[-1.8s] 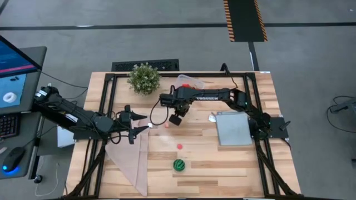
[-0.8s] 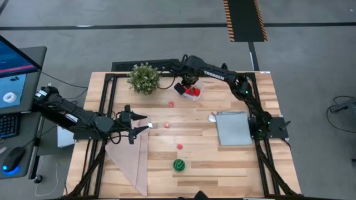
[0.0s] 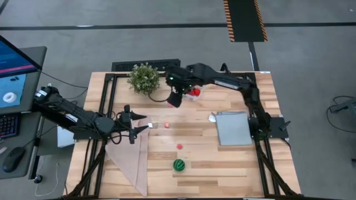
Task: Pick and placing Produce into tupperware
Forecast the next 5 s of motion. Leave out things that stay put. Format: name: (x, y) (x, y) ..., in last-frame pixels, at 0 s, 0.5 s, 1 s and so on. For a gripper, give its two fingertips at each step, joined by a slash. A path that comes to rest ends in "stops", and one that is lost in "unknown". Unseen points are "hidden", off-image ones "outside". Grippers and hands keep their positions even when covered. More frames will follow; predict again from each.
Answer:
robot's left gripper: (147, 117)/(149, 126) (147, 118)/(149, 126) (145, 114)/(148, 123) (144, 110)/(148, 118) (154, 109)/(158, 116) (161, 116)/(164, 123) (166, 119)/(170, 126) (168, 121)/(169, 125) (172, 120)/(173, 122) (184, 103)/(185, 105) (186, 82)/(187, 84)
robot's right gripper: (173, 98)/(178, 91) (164, 133)/(164, 122) (176, 149)/(175, 138) (188, 147)/(188, 137) (200, 149)/(198, 140) (205, 158)/(202, 148) (205, 159)/(202, 149) (205, 158)/(202, 149) (205, 158)/(202, 149) (207, 161)/(203, 151) (203, 155)/(199, 145)

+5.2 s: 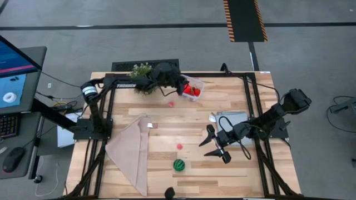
robot's left gripper: (187, 80)/(188, 82) (181, 79)/(185, 83) (171, 90)/(175, 94) (164, 101)/(168, 104) (165, 107)/(169, 110) (166, 109)/(170, 112) (167, 105)/(171, 108) (170, 103)/(174, 106) (171, 103)/(174, 106) (173, 105)/(175, 107) (177, 111)/(179, 113)

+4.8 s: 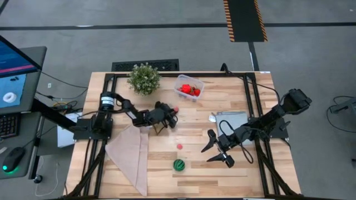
robot's left gripper: (176, 110)/(178, 112) (179, 104)/(180, 106) (182, 84)/(184, 86) (183, 83)/(186, 85) (184, 86)/(189, 92) (177, 109)/(179, 118) (167, 131)/(171, 141) (164, 139)/(169, 147) (170, 149)/(176, 158) (171, 157)/(177, 164) (170, 157)/(182, 166)
robot's right gripper: (207, 161)/(201, 152) (207, 161)/(201, 152) (206, 160)/(201, 151) (206, 160)/(201, 151) (206, 160)/(201, 151) (207, 162)/(202, 153) (204, 157)/(200, 149) (202, 153)/(199, 145) stops

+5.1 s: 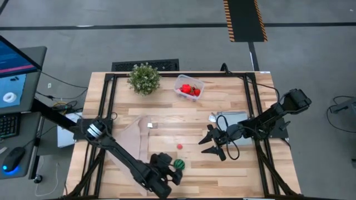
green toy watermelon: (179, 165) (179, 165) (178, 165) (176, 165) (176, 161) (178, 151) (180, 141) (193, 140) (203, 133) (197, 108) (192, 82)
robot's left gripper: (171, 158)/(182, 166) (172, 159)/(184, 167) (173, 159)/(185, 167) (173, 160)/(184, 167) (172, 160)/(181, 166) (178, 147)/(185, 155) (180, 134)/(187, 143) (198, 135)/(202, 148) (217, 129)/(216, 142) (198, 90)/(202, 98) (193, 78)/(198, 84)

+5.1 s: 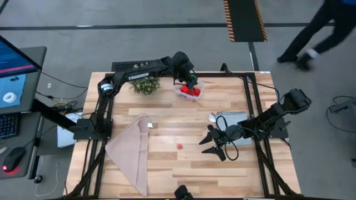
green toy watermelon: (191, 77) (192, 84) (194, 92) stops
robot's left gripper: (191, 78)/(197, 84) (196, 76)/(200, 84) (209, 85)/(203, 97) (215, 123)/(205, 138) (214, 121)/(200, 136) (190, 107)/(176, 125) (169, 104)/(154, 123) (167, 106)/(152, 124) (165, 99)/(154, 115) (163, 100)/(153, 116) (163, 100)/(153, 116)
robot's right gripper: (202, 152)/(199, 144) (202, 152)/(199, 144) (202, 152)/(200, 144) (202, 152)/(200, 144) (202, 152)/(200, 144) (200, 150)/(198, 141) (189, 131)/(191, 123) (183, 140)/(185, 132) (179, 152)/(181, 144) (177, 152)/(178, 145) (178, 149)/(178, 147)

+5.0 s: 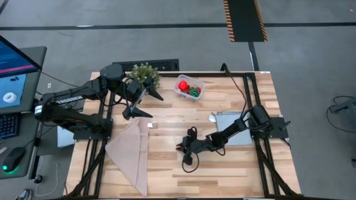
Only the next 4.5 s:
small pink strawberry: (179, 147) (179, 124) (187, 93) (188, 87) stops
robot's left gripper: (163, 100)/(153, 116) (163, 100)/(153, 116) (163, 101)/(153, 117) (163, 102)/(153, 117) (164, 95)/(158, 111) (166, 92)/(162, 108) (169, 100)/(163, 118) (166, 114)/(160, 130) (158, 118)/(153, 135) (150, 117)/(144, 133)
robot's right gripper: (178, 149)/(178, 147) (176, 126)/(177, 124) (184, 93)/(186, 91) (187, 86)/(190, 84) (184, 89)/(191, 84) (176, 102)/(181, 95) (186, 117)/(184, 104) (204, 139)/(201, 125) (213, 144)/(211, 130) (212, 139)/(207, 126)

